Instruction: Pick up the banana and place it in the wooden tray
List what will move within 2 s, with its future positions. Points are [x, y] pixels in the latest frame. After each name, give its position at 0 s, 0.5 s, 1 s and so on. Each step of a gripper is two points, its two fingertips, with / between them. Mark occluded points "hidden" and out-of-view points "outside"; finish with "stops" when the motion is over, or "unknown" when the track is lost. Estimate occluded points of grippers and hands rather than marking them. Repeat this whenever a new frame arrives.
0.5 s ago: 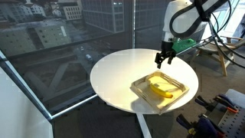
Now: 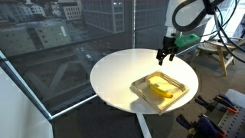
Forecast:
gripper: [171, 61]/[161, 65] [172, 57]/[162, 61] [175, 54]/[165, 57] [178, 52]/[169, 56] [180, 51]/[171, 55]

